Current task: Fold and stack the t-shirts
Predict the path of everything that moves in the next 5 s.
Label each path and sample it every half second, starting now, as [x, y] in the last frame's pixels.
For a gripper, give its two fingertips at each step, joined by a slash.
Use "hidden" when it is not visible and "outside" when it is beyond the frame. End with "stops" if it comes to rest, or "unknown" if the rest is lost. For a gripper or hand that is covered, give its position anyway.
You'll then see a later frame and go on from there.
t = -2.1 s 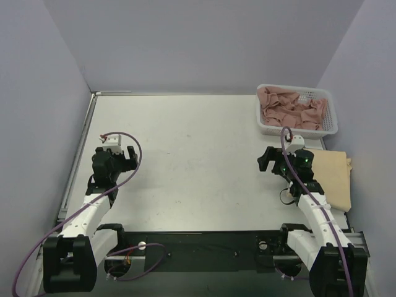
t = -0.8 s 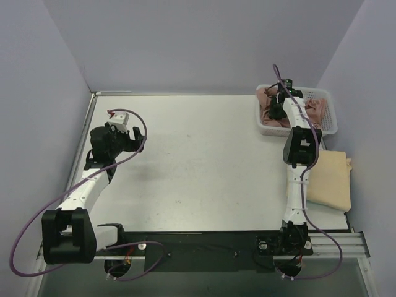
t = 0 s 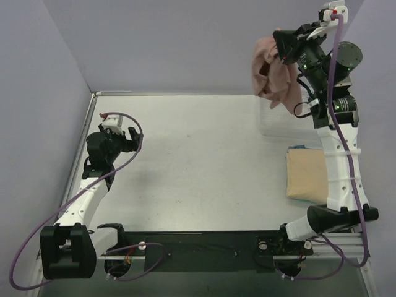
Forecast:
pink t-shirt: [277, 74] [187, 131] [187, 164] [187, 165] [190, 163] [196, 154] [201, 145] [200, 163] [199, 163] [201, 161] [205, 158]
robot's left gripper: [124, 131]/[142, 134] [105, 128]/[126, 130] [106, 129]/[127, 133] [136, 141]/[149, 150] [176, 179]/[177, 196] [174, 176]/[174, 176] [128, 119]/[128, 119] [137, 123]/[148, 138] [169, 172]/[170, 191] [176, 175]/[176, 178] [151, 121]/[151, 121]
robot's right gripper: [276, 31]/[279, 31] [219, 55]/[221, 54] [220, 121]/[232, 121] [205, 149]/[218, 145] [215, 146]/[217, 146] [234, 121]/[235, 121] [262, 128]/[264, 128] [261, 146]/[263, 146] [259, 143]/[261, 143] [259, 144]/[261, 144] [272, 132]/[274, 132]

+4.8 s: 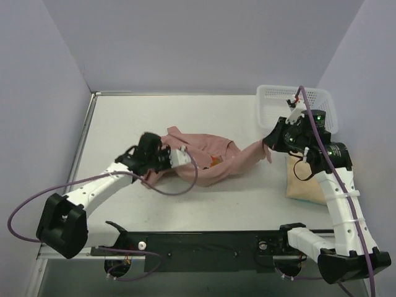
pink t-shirt: [205, 158] [203, 158] [203, 171] [202, 172] [202, 173] [202, 173] [209, 143] [199, 119] [223, 166] [232, 195] [232, 197]
robot's left gripper: [171, 160]/[171, 160] [140, 124]/[140, 124] [151, 119]/[161, 132] [175, 153]/[177, 161] [176, 153]/[179, 163] [173, 157]/[175, 164] [155, 111]/[155, 111] [105, 73]/[105, 73] [127, 125]/[132, 137] [157, 194]/[157, 202] [164, 200]/[161, 213]
robot's right gripper: [264, 140]/[266, 140] [281, 142]/[283, 142] [257, 140]/[259, 140] [256, 150]/[257, 150] [258, 153]/[260, 154] [259, 153]/[261, 154] [279, 131]/[281, 131] [298, 91]/[300, 91] [299, 125]/[302, 124] [271, 149]/[272, 149] [272, 153]/[274, 153]

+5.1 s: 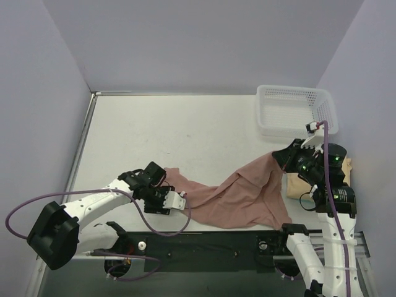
pink t-shirt: [232, 197] [232, 197] [223, 174] [201, 128] [190, 118] [177, 56] [200, 78] [195, 163] [193, 168] [194, 158] [194, 156]
robot's left gripper: [163, 200]/[160, 212] [162, 200]/[162, 201] [139, 141]/[139, 141] [67, 71]/[67, 71] [78, 48]/[78, 48] outside [79, 65]/[79, 65] [108, 184]/[108, 184] [107, 186]/[107, 186] [116, 162]/[116, 162] [116, 162]/[116, 162]
robot's right gripper: [273, 153]/[274, 153] [273, 153]/[275, 153] [281, 138]/[284, 138] [314, 111]/[317, 110] [289, 57]/[291, 57] [279, 13]/[280, 14] [281, 79]/[283, 80] [252, 200]/[253, 201] [253, 195]/[254, 195] [251, 166]/[253, 166] [251, 160]/[253, 161]

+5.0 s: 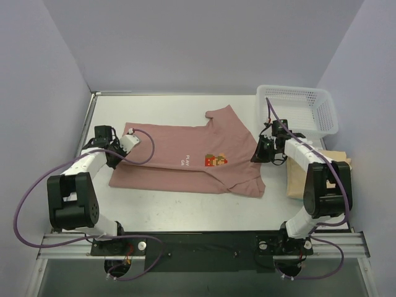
pink t-shirt: [194, 156] [194, 156] [194, 156] [194, 160] [194, 173] [194, 178] stops
robot's left gripper: [116, 162]/[116, 162] [100, 138]/[107, 142] [124, 179]/[127, 191] [125, 185]/[125, 185] [119, 205]/[119, 205] [131, 185]/[131, 188] [165, 197]/[165, 197] [166, 186]/[166, 186] [148, 181]/[148, 181] [130, 146]/[138, 154] [113, 139]/[125, 145]
robot's right gripper: [251, 160]/[253, 161] [252, 151]/[264, 155] [254, 189]/[267, 196] [262, 194]/[264, 196] [264, 203]/[266, 204] [270, 190]/[274, 193] [239, 192]/[241, 193] [239, 198]/[241, 198] [244, 195]/[246, 195] [235, 133]/[251, 132] [228, 127]/[241, 125]

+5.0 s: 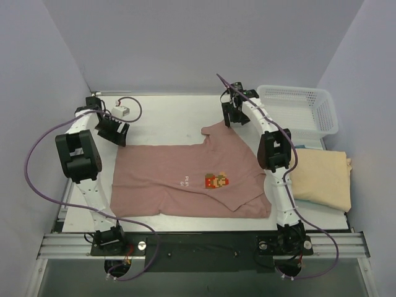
pink t-shirt: [193, 177] [193, 177] [192, 179] [190, 189] [190, 193] stops
robot's left gripper: [113, 139]/[125, 145] [121, 145]/[123, 146] [124, 147]/[124, 147] [116, 162]/[116, 162] [112, 170]/[112, 170] [110, 176]/[112, 180] [122, 164]/[122, 164] [138, 171]/[138, 171] [129, 183]/[129, 183] [130, 187]/[130, 188] [149, 174]/[151, 179]
robot's right gripper: [228, 127]/[241, 125] [227, 135]/[229, 134] [232, 143]/[234, 143] [244, 170]/[245, 170] [249, 188]/[251, 189] [248, 193]/[254, 194] [245, 168]/[247, 168] [200, 173]/[201, 173] [201, 186]/[202, 185] [200, 191]/[202, 191] [198, 177]/[200, 177]

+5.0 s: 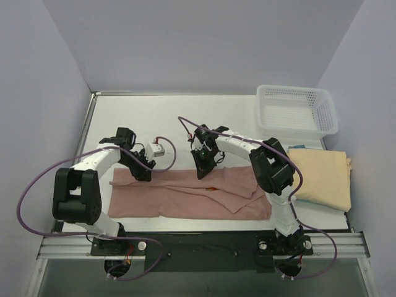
robot's left gripper: [149, 175]/[151, 180] [145, 198]/[145, 203] [144, 180]/[144, 186] [132, 175]/[134, 178] [129, 173]/[132, 178] [168, 159]/[170, 163] [178, 161]/[183, 171] [183, 168]/[183, 168] [182, 165]/[182, 166] [164, 149]/[164, 149] [116, 164]/[116, 164]
robot's right gripper: [199, 178]/[200, 177] [199, 176]/[201, 176] [198, 176]/[199, 175] [201, 187]/[202, 186] [202, 191]/[204, 190] [243, 181]/[251, 183] [253, 173]/[262, 177] [255, 176]/[257, 177] [257, 174]/[263, 177] [255, 172]/[257, 173] [247, 166]/[249, 166]

